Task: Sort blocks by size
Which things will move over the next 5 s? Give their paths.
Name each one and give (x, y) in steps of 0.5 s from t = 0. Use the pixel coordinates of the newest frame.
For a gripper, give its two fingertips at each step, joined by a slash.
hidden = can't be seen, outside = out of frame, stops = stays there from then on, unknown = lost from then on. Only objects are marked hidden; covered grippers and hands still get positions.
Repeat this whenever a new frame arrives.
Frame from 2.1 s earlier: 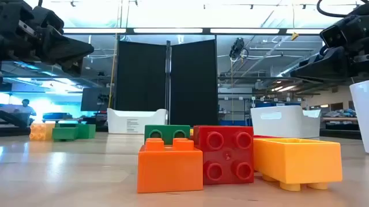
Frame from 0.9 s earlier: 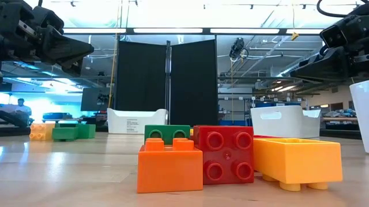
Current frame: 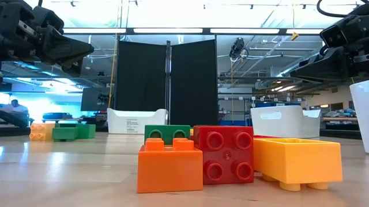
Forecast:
robot's right gripper: (295, 75)/(290, 76) (295, 75)/(290, 76) (295, 75)/(290, 76) (293, 69)/(289, 71) (290, 50)/(286, 53) (267, 37)/(266, 38) (219, 33)/(220, 33) (203, 66)/(209, 69) (199, 107)/(212, 109) (196, 118)/(209, 120) (195, 116)/(208, 118)

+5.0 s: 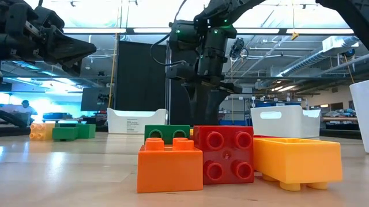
small yellow block: hidden hidden hidden hidden hidden (214, 85) (251, 69) (277, 81) hidden hidden hidden
robot's right gripper: (195, 116)/(208, 118) (191, 116)/(211, 119) (194, 122)/(213, 125) (204, 136)/(219, 137) (209, 138)/(216, 138) (203, 97)/(209, 99) (243, 65)/(248, 67) (273, 101)/(278, 101) (277, 124)/(282, 124) (275, 129)/(280, 129) (276, 129)/(283, 129)

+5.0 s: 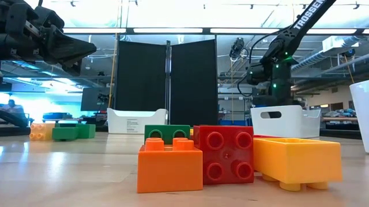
robot's left gripper: (95, 50)/(94, 48) (95, 50)/(94, 48) (95, 50)/(94, 48) (95, 50)/(94, 48) (95, 50)/(94, 48) (96, 43)/(94, 41) (96, 31)/(95, 28) (106, 8)/(105, 5) (116, 26)/(114, 16) (118, 32)/(115, 16) (121, 59)/(119, 46)
robot's right gripper: (276, 129)/(283, 129) (277, 109)/(285, 110) (275, 74)/(282, 78) (273, 51)/(279, 56) (261, 47)/(267, 55) (258, 73)/(268, 80) (255, 84)/(266, 90) (249, 84)/(260, 90) (245, 81)/(256, 88) stops

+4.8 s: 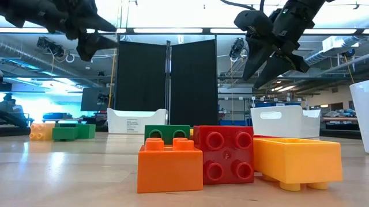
small green block: (86, 131) (86, 131) (86, 131) (86, 131) (86, 131) (86, 131) (87, 131) (101, 109) (129, 74) (138, 84) (140, 104)
robot's left gripper: (119, 47)/(117, 33) (116, 72)/(114, 68) (109, 109)/(102, 111) (106, 117)/(97, 117) (100, 128)/(91, 129) (92, 136)/(80, 139) (90, 137)/(83, 139) (100, 117)/(97, 118) (134, 76)/(139, 75) (136, 80)/(143, 79) (137, 111)/(145, 111)
robot's right gripper: (244, 81)/(255, 87) (243, 81)/(254, 87) (242, 80)/(253, 86) (242, 80)/(252, 86) (242, 80)/(252, 86) (241, 79)/(251, 85) (241, 79)/(251, 85) (241, 79)/(250, 85) (237, 76)/(246, 82) (225, 65)/(234, 74) (220, 59)/(229, 69)

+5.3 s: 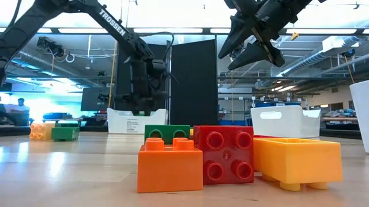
robot's left gripper: (139, 121)/(147, 121) (142, 121)/(150, 120) (141, 121)/(151, 120) (145, 107)/(155, 105) (149, 79)/(155, 76) (162, 64)/(165, 58) (130, 83)/(131, 72) (120, 100)/(117, 97) (114, 79)/(107, 75) (102, 69)/(93, 62) (90, 74)/(78, 68)
robot's right gripper: (219, 59)/(229, 69) (219, 59)/(229, 69) (219, 59)/(229, 69) (219, 58)/(228, 69) (218, 58)/(228, 68) (220, 58)/(227, 68) (224, 58)/(228, 68) (227, 54)/(230, 68) (228, 43)/(233, 62) (222, 26)/(226, 41) (185, 33)/(198, 50)

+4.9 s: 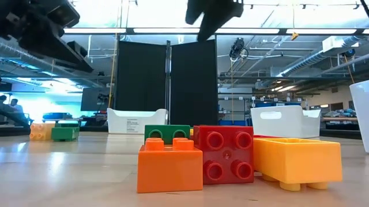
square green block: (167, 147) (167, 147) (167, 147) (167, 147) (165, 147) (166, 146) (153, 125) (160, 58) (195, 2) hidden hidden
robot's left gripper: (91, 72)/(79, 65) (84, 80)/(70, 74) (84, 80)/(70, 74) (84, 80)/(70, 74) (84, 80)/(70, 74) (84, 80)/(70, 74) (84, 80)/(70, 74) (88, 72)/(75, 65) (91, 69)/(78, 60) stops
robot's right gripper: (189, 28)/(200, 45) (182, 67)/(195, 80) (184, 104)/(187, 112) (167, 121)/(170, 127) (164, 126)/(167, 128) (172, 150)/(175, 149) (152, 149)/(158, 149) (142, 61)/(150, 65) outside (366, 19)/outside outside

